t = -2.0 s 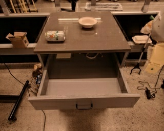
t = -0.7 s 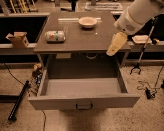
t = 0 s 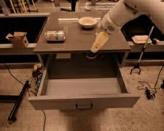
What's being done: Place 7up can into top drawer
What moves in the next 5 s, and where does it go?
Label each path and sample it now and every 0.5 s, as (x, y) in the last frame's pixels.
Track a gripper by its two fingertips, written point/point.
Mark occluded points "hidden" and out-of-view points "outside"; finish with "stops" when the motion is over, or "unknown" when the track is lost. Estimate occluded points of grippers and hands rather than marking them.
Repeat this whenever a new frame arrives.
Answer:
robot gripper: (93, 51)/(95, 43) (92, 51)/(94, 43) (85, 48)/(87, 40) (77, 45)/(80, 37) (73, 43)/(76, 35) (68, 42)/(71, 34) (63, 42)/(66, 34) (58, 42)/(60, 33) (53, 42)/(56, 33) stops

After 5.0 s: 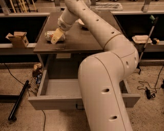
silver 7up can: (55, 36) (55, 36) (55, 35) (55, 34) (58, 31) (63, 32) (65, 36) (72, 42) (82, 49) (89, 54) (92, 61)
robot gripper: (53, 43)/(55, 34) (54, 42)/(56, 34) (55, 41)/(57, 34) (57, 39)/(59, 33) (61, 36)/(63, 30) (66, 39)/(68, 32) (69, 43)/(71, 36) (75, 49)/(77, 40) (85, 56)/(87, 47) (91, 61)/(94, 52) (94, 68)/(97, 59)

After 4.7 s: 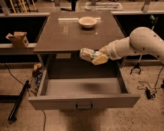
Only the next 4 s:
silver 7up can: (92, 56) (93, 64) (92, 69) (92, 71) (91, 74) (92, 74) (94, 75) stops
robot gripper: (94, 63)/(96, 54) (94, 71)/(97, 62) (94, 75)/(97, 67) (93, 78)/(96, 69) (92, 80)/(96, 72) (92, 80)/(96, 71) (90, 82)/(97, 70) (94, 82)/(100, 68) (100, 78)/(106, 66)

